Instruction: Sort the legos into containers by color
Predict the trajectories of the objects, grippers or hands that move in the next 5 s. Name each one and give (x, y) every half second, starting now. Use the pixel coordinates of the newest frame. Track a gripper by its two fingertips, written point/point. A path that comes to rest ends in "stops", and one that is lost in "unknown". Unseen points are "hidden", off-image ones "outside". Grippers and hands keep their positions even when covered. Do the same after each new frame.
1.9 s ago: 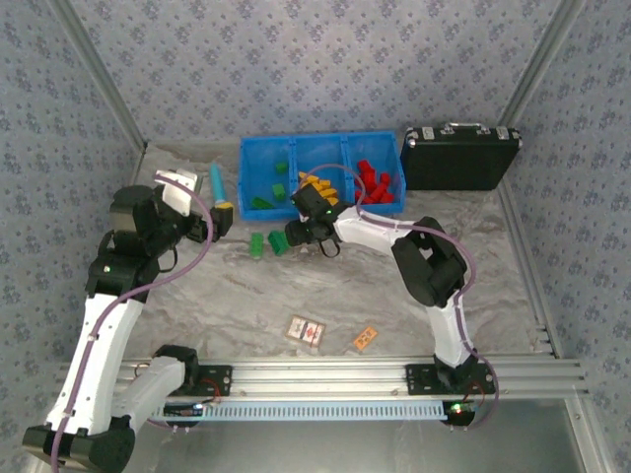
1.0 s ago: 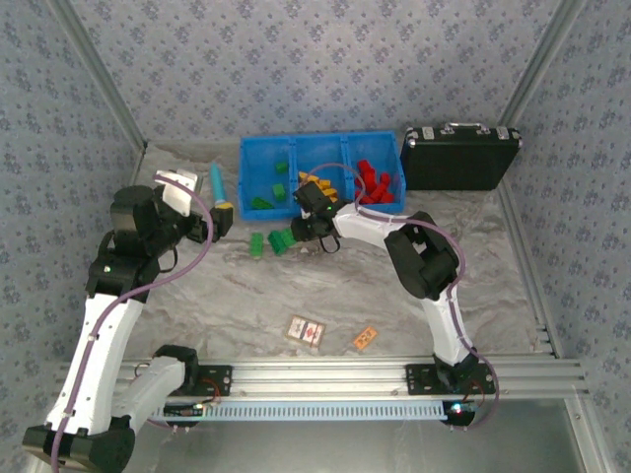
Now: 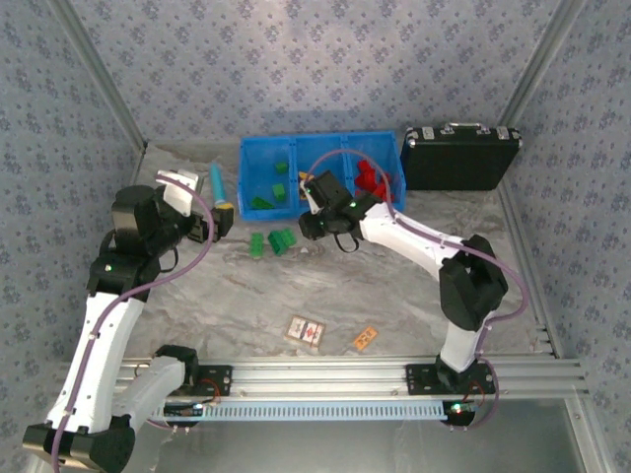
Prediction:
dark green lego brick: (277, 242) (277, 242) (277, 242) (277, 242) (277, 242) (277, 242) (277, 242) (277, 242) (277, 242) (276, 239) (274, 219)
robot's right gripper: (307, 226)/(315, 223) (310, 186)/(318, 183) (311, 171)/(319, 169) (310, 174)/(318, 172) (312, 185)/(325, 182) (294, 193)/(310, 187) (274, 227)/(290, 219) (269, 239)/(284, 231) (272, 241)/(282, 235) (277, 240)/(282, 237) (268, 209)/(273, 206)

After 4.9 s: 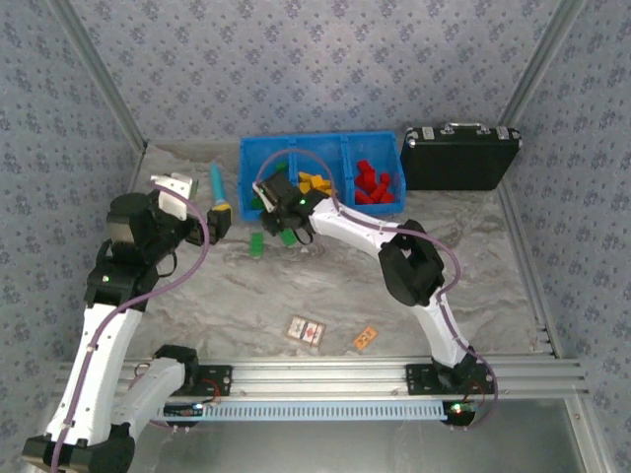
dark green lego brick: (273, 226) (280, 190) (277, 192) (278, 199) stops
robot's right gripper: (270, 220)/(275, 217) (276, 179)/(281, 177) (271, 179)/(276, 176) (268, 185)/(280, 178) (285, 205)/(299, 198) (286, 235)/(302, 227) (283, 241)/(299, 234) (280, 240)/(294, 234) (284, 238)/(293, 234) (289, 233)/(297, 228) (272, 183)/(281, 179)

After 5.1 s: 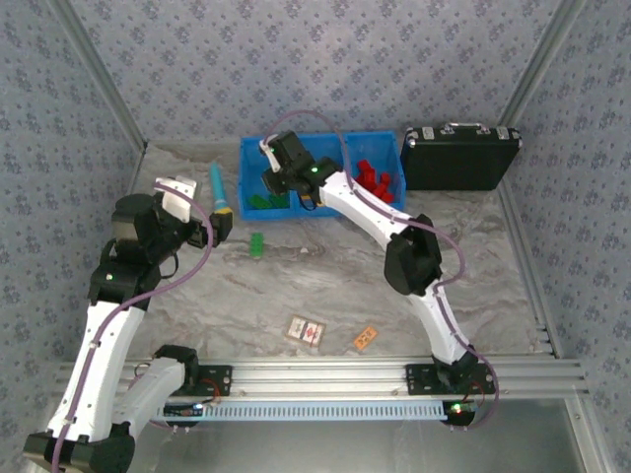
long green lego brick: (256, 244) (256, 244) (256, 244) hidden hidden (258, 247) (260, 248) (260, 242) (260, 223) (260, 195) (263, 179)
robot's left gripper: (188, 197)/(227, 210) (189, 196)/(228, 210) (198, 206)/(236, 215) (217, 241)/(250, 242) (235, 252)/(264, 253) (248, 243)/(271, 244) (254, 245)/(269, 245) (253, 250)/(263, 250) (262, 192)/(272, 192) (260, 166)/(270, 166) (262, 173)/(271, 172)
robot's right gripper: (271, 179)/(279, 174) (266, 189)/(274, 183) (260, 194)/(275, 182) (295, 169)/(316, 155) (344, 187)/(378, 171) (364, 216)/(399, 203) (373, 203)/(410, 192) (383, 198)/(420, 189) (384, 204)/(420, 195) (391, 210)/(428, 203) (389, 209)/(425, 203)

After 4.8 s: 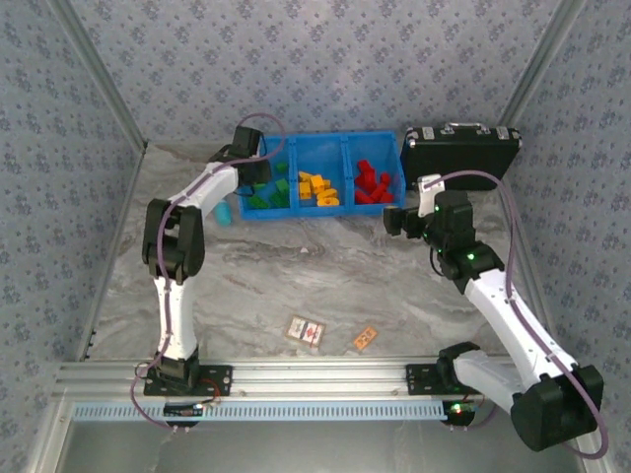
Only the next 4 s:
robot's left gripper: (256, 175)/(264, 174) (267, 178)/(276, 176) (265, 183)/(281, 180) (252, 140)/(273, 138) (188, 185)/(219, 183) (160, 264)/(197, 255) (177, 235)/(212, 231) (173, 229)/(206, 224) (173, 229)/(206, 224)
robot's right gripper: (391, 208)/(428, 202) (385, 210)/(421, 206) (384, 206)/(420, 201) (378, 204)/(414, 198) (380, 200)/(416, 194) (384, 208)/(421, 202) (390, 233)/(427, 231) (402, 263)/(438, 264) (428, 236)/(464, 239)

